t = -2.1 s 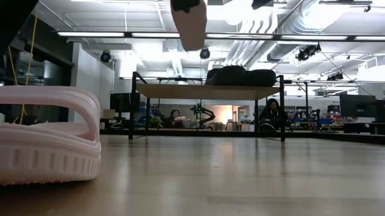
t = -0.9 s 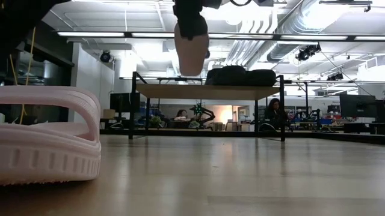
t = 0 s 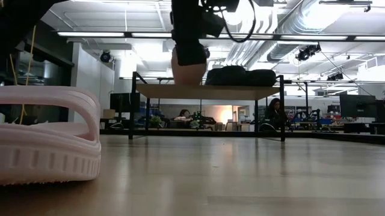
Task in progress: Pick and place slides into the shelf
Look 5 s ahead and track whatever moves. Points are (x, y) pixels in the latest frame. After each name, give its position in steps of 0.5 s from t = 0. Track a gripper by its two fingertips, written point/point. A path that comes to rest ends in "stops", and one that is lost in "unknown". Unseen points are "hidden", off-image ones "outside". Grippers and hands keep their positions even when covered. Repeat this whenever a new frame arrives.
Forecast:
pink slide sandal: (189, 65) (194, 67) (194, 67) (194, 69) (195, 73) stops
robot's left gripper: (187, 55)/(187, 57) (192, 55)/(192, 56) (192, 58)/(192, 59) (191, 62)/(192, 64) (193, 62)/(195, 67) (193, 62)/(195, 69) (197, 53)/(200, 61) (200, 45)/(203, 52) (191, 20)/(194, 26) outside outside
robot's right gripper: outside outside outside outside outside outside outside outside outside (250, 8)/(248, 13) (246, 3)/(242, 9)

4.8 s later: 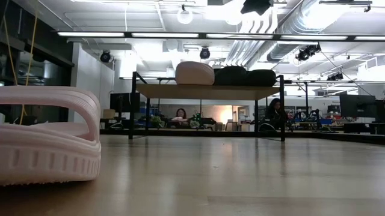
robot's left gripper: outside outside outside (144, 0)/outside (131, 37)/(125, 7) (105, 68)/(95, 39) (90, 65)/(74, 25) (62, 91)/(43, 50) (43, 86)/(11, 31) (33, 97)/outside (21, 77)/(9, 59)
robot's right gripper: (244, 7)/(241, 13) outside/(244, 2) outside/(246, 5) (257, 9)/(251, 15) (272, 23)/(265, 28) (276, 10)/(268, 16) (276, 10)/(268, 16) (279, 6)/(271, 13) outside/(274, 7) outside/(271, 1) outside/(271, 1)

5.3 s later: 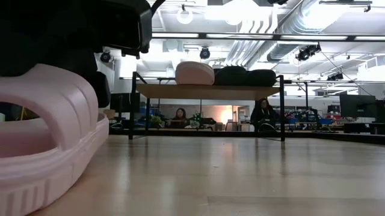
pink slide sandal: (43, 140) (47, 127) (65, 69) (123, 24) (161, 5) (161, 2) (158, 3) (153, 2) (149, 2) stops
robot's left gripper: (17, 68)/(15, 65) (20, 63)/(19, 62) (72, 32)/(72, 31) outside outside outside outside outside outside outside outside
robot's right gripper: outside/(270, 1) outside/(267, 4) (275, 2)/(267, 7) (269, 11)/(263, 14) (265, 8)/(261, 6) outside outside outside outside outside outside

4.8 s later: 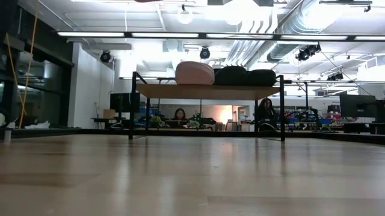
pink slide sandal: (148, 0) hidden (150, 1) (148, 2) (149, 6) (159, 10) (169, 16) (171, 23) (169, 29) (167, 37) (165, 45)
robot's right gripper: outside outside outside outside outside outside outside outside (181, 7)/(181, 6) (175, 23)/(175, 21) (173, 32)/(173, 31)

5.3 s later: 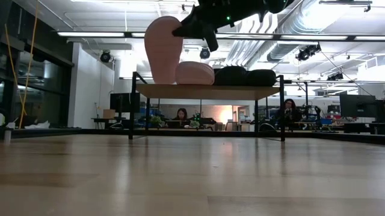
pink slide sandal: (164, 50) (164, 53) (160, 58) (160, 59) (161, 59) (161, 59) (158, 56) (159, 58) (158, 61) stops
robot's right gripper: (174, 32)/(174, 31) (174, 37)/(174, 36) (169, 45)/(169, 44) (171, 48)/(171, 47) (170, 47)/(170, 46) (170, 46)/(170, 46) (168, 43)/(168, 41) (170, 48)/(170, 45) (171, 50)/(171, 46) (173, 53)/(172, 52) (172, 46)/(170, 45)

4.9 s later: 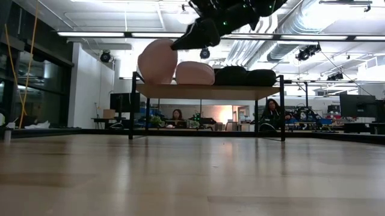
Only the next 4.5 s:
pink slide sandal: (158, 62) (157, 67) (154, 72) (154, 72) (154, 72) (154, 72) (153, 73) stops
robot's right gripper: (172, 49)/(171, 48) (182, 51)/(178, 51) (172, 44)/(169, 45) (165, 42)/(164, 43) (164, 43)/(164, 43) (167, 49)/(167, 49) (165, 67)/(165, 67) (162, 68)/(162, 68) stops

